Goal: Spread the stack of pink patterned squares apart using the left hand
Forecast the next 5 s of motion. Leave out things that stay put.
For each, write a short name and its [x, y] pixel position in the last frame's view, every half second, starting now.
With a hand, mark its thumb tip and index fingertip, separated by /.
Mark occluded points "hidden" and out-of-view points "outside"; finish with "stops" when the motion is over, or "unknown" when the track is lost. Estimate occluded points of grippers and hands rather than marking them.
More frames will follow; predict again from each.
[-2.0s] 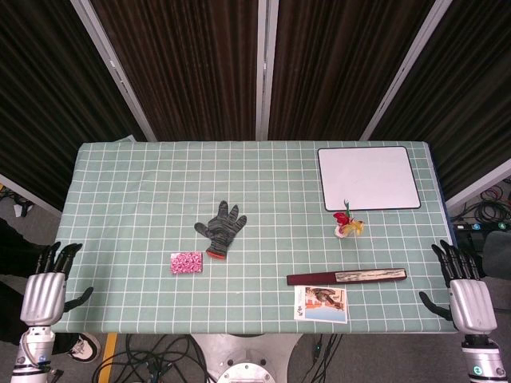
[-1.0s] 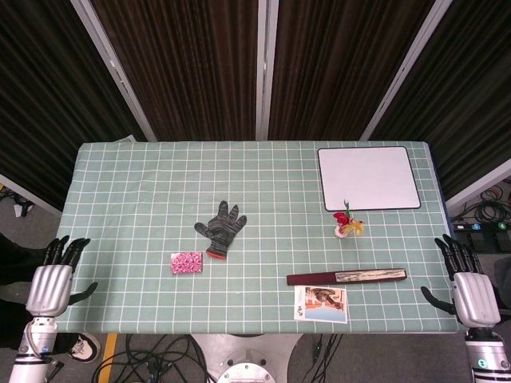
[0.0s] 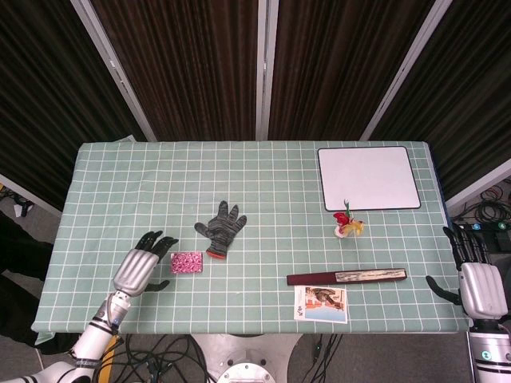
pink patterned squares: [186, 263] [186, 263] [186, 263] [186, 263] [186, 263] [186, 263] [186, 262] [188, 262] [186, 259] [174, 245] [158, 235]
left robot hand: [168, 282]/[177, 240] [180, 280]/[189, 239] [186, 279]/[194, 239] [188, 279]/[195, 239] [187, 277]/[193, 238] [186, 275]/[192, 237] [187, 274]/[192, 238] [188, 274]/[192, 241] [188, 271]/[190, 239] [175, 259]/[176, 224] [160, 247]/[158, 215]

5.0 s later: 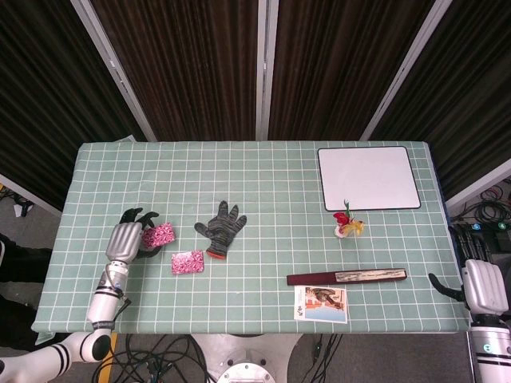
pink patterned squares: [188, 262] [188, 262] [188, 262] [188, 262] [188, 262] [188, 262] [188, 262] [186, 261] [175, 259] [145, 271] [148, 274]
left robot hand: [160, 247]/[158, 215] [164, 250]/[163, 216] [179, 270]/[183, 234] [184, 276]/[188, 240] [186, 277]/[188, 241] [188, 276]/[190, 241] [188, 275]/[189, 242] [185, 274]/[187, 241] [175, 272]/[173, 239] [145, 286]/[142, 252] [148, 287]/[147, 255]

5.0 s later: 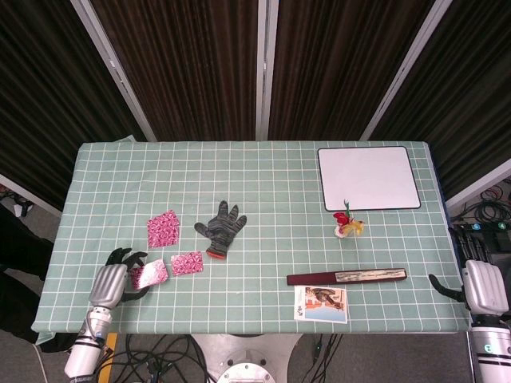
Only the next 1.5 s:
left robot hand: [148, 287]/[147, 255] [139, 286]/[136, 249] [116, 262]/[105, 225] [84, 265]/[73, 223]

